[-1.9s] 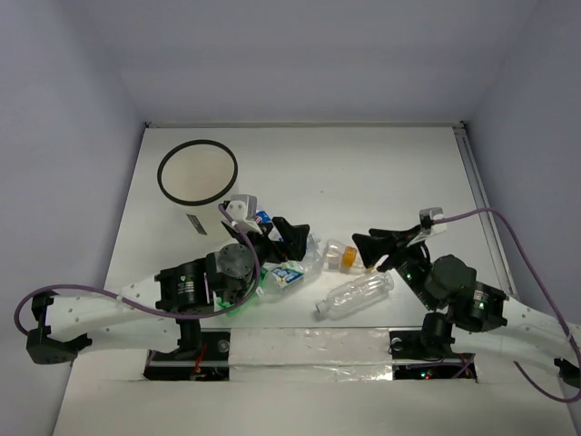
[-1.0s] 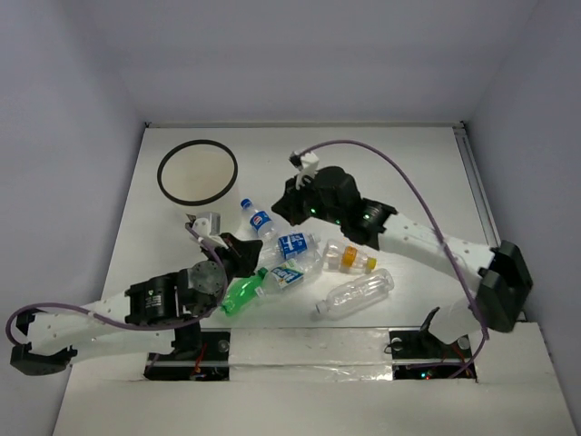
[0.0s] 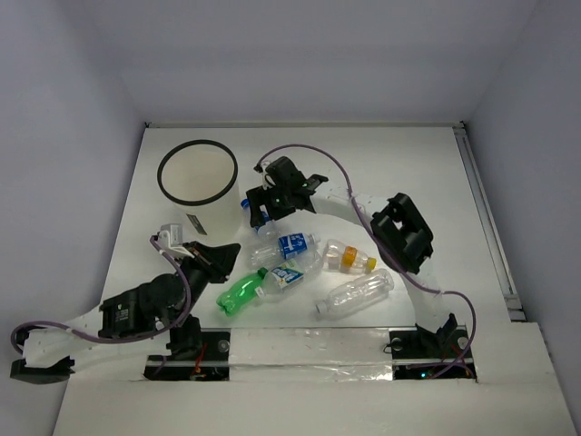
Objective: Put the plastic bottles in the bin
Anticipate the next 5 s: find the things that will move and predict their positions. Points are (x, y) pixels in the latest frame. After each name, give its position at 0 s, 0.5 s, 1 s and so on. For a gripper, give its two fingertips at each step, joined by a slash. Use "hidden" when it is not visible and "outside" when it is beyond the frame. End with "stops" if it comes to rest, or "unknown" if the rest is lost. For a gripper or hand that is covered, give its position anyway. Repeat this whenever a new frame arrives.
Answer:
small blue-capped Pepsi bottle: (261, 222) (260, 219) (282, 176) (221, 126) (208, 161) (205, 205) stops
white-capped bottle with blue label: (283, 248) (283, 248) (283, 248) (283, 248) (283, 248) (283, 248) (283, 248) (283, 248) (283, 248) (281, 244) (281, 236)
left gripper: (239, 243)/(241, 246) (239, 244)/(241, 247) (240, 244)/(241, 247) (241, 252)/(242, 255) (256, 258)/(258, 262) (269, 261)/(272, 265) (252, 228)/(285, 231) (265, 213)/(309, 228) (270, 212)/(314, 232) (269, 207)/(306, 231) (270, 196)/(307, 219)
right gripper: (254, 225)/(277, 217) (258, 223)/(272, 216) (281, 187)/(291, 180) (220, 140)/(234, 130) (200, 151)/(220, 153) (197, 160)/(219, 170) (292, 153)/(300, 151) (325, 191)/(337, 185) (333, 210)/(349, 202) (332, 214)/(350, 205) (330, 219)/(351, 209)

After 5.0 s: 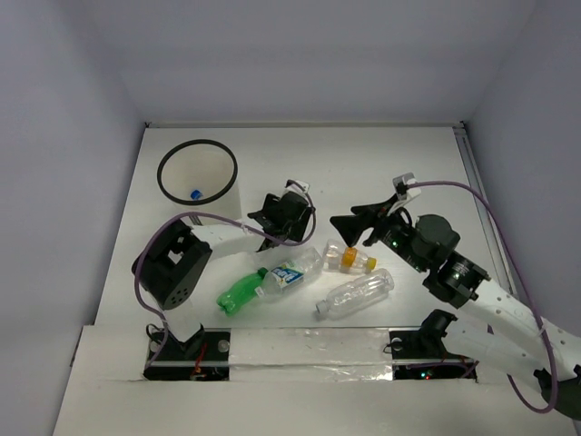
white-capped bottle with blue label: (281, 235) hidden (214, 133) (198, 135) (212, 168) (219, 175) (214, 172) (210, 171) stops
green bottle: (241, 292) (241, 292) (241, 292) (241, 292) (241, 292) (241, 292) (241, 292) (241, 292) hidden hidden (213, 263)
left gripper: (270, 195)/(307, 218) (271, 183)/(308, 203) (217, 140)/(248, 146) (180, 125)/(207, 123) (153, 145)/(203, 122) (183, 139)/(204, 130) (195, 164)/(210, 163) (187, 172)/(208, 174) (189, 175)/(212, 178) (188, 176)/(210, 178) (167, 172)/(191, 173)
right gripper: (330, 220)/(351, 209) (335, 226)/(352, 216) (330, 233)/(345, 222) (327, 242)/(342, 232) (324, 249)/(337, 240) (292, 274)/(300, 265) (250, 300)/(254, 279) (226, 310)/(228, 283) (216, 317)/(219, 290) (207, 313)/(210, 289) (212, 287)/(218, 257)

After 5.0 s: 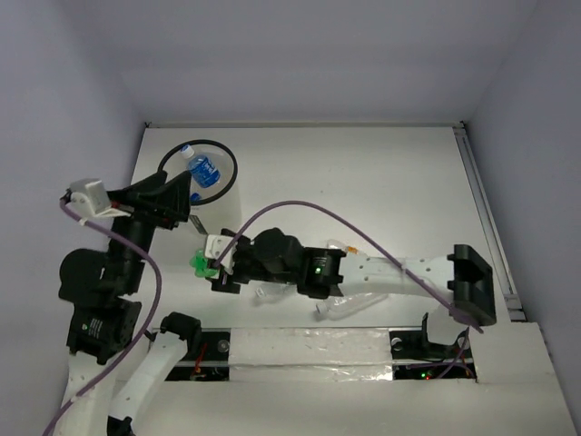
white-capped bottle with blue label: (205, 173) (205, 173) (203, 175) (199, 183) (198, 186) stops
green bottle: (213, 263) (209, 170) (176, 163) (199, 189) hidden hidden hidden hidden hidden hidden hidden
clear bottle with blue-green label: (290, 274) (290, 274) (290, 274) (290, 274) (290, 274) (290, 274) (290, 274) (290, 274) (289, 269) (247, 211) (198, 153)
left gripper: (165, 172)/(190, 173) (141, 181)/(168, 190) (160, 184)/(186, 191) (170, 187)/(194, 194) (239, 191)/(246, 195) (271, 227)/(297, 234) (282, 223)/(329, 250) (292, 227)/(331, 257) (286, 221)/(321, 245) (230, 179)/(268, 187) (173, 138)/(208, 131)
right gripper: (212, 285)/(219, 254) (200, 185)/(222, 159) (164, 170)/(186, 144) (176, 172)/(195, 149) (301, 173)/(305, 169) (368, 212)/(379, 206) (354, 240)/(371, 232) (351, 243)/(370, 233) (349, 243)/(367, 234) (345, 247)/(361, 236) (341, 251)/(355, 238)

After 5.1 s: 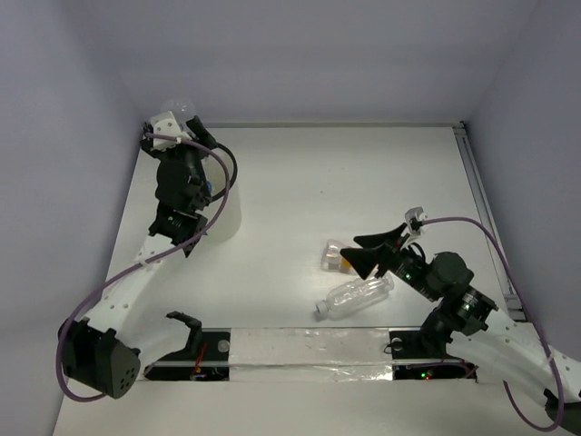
clear bottle with blue-green label: (188, 141) (202, 155) (217, 170) stops
small bottle with orange label: (348, 258) (348, 258) (348, 258) (348, 258) (348, 258) (347, 259) (348, 248) (286, 198) (191, 137) (190, 159) (193, 176)
clear unlabelled bottle: (356, 294) (356, 294) (356, 294) (356, 294) (356, 294) (357, 296) (359, 302) (360, 307) stops
left gripper: (162, 130)/(196, 119) (156, 141)/(199, 127) (148, 154)/(200, 133) (180, 170)/(196, 168) (188, 196)/(205, 198) (194, 203)/(211, 207) (198, 205)/(217, 210) (184, 207)/(202, 209) (161, 209)/(180, 207) (155, 210)/(174, 208) (152, 212)/(169, 209)
right gripper: (340, 252)/(354, 239) (341, 252)/(350, 243) (342, 251)/(347, 247) (330, 253)/(352, 251) (325, 260)/(346, 248) (327, 266)/(346, 250) (329, 250)/(346, 236) (268, 198)/(288, 183) (174, 132)/(199, 117) (167, 148)/(193, 138) (165, 159)/(192, 155)

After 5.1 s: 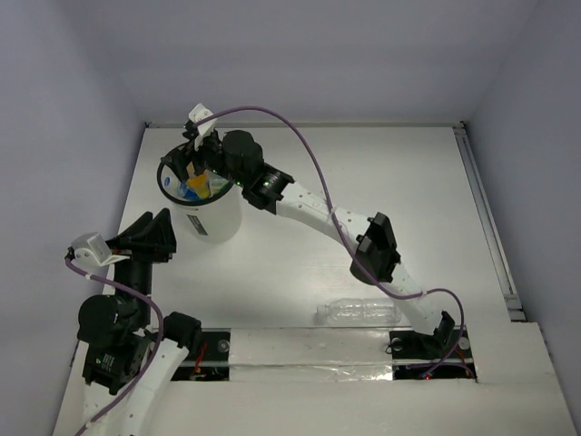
clear unlabelled bottle: (360, 311) (360, 309) (359, 307) (359, 306) (359, 306) (354, 290) (285, 215) (196, 142) (188, 157) (195, 159) (192, 164)
left gripper: (151, 213)/(168, 209) (206, 216)/(219, 216) (270, 219)/(277, 223) (339, 248)/(346, 259) (384, 280)/(398, 303) (382, 268)/(394, 291) (289, 190)/(308, 197) (168, 117)/(201, 106) (152, 136)/(191, 126) (168, 155)/(210, 144) (155, 171)/(209, 154)
right gripper: (164, 161)/(192, 158) (232, 169)/(253, 166) (311, 177)/(320, 173) (382, 187)/(391, 184) (424, 198)/(442, 196) (424, 203)/(445, 201) (399, 205)/(421, 201) (370, 207)/(393, 200) (362, 211)/(383, 201) (355, 213)/(376, 203) (356, 213)/(377, 202)

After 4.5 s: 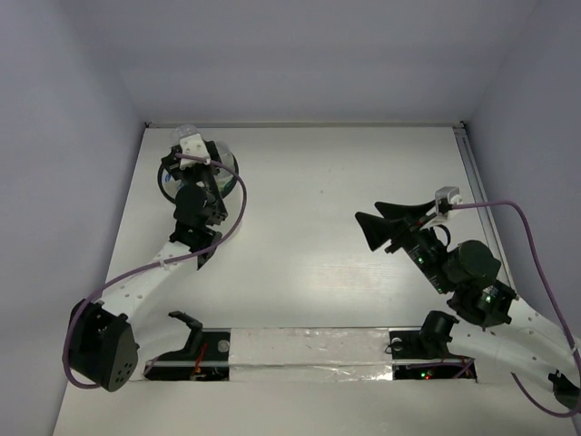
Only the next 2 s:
clear unlabelled bottle: (195, 159) (192, 164) (188, 169) (183, 177) (182, 186)
left gripper: (169, 154)/(211, 144) (156, 170)/(209, 154) (142, 183)/(205, 161) (144, 169)/(188, 153) (152, 174)/(169, 168)

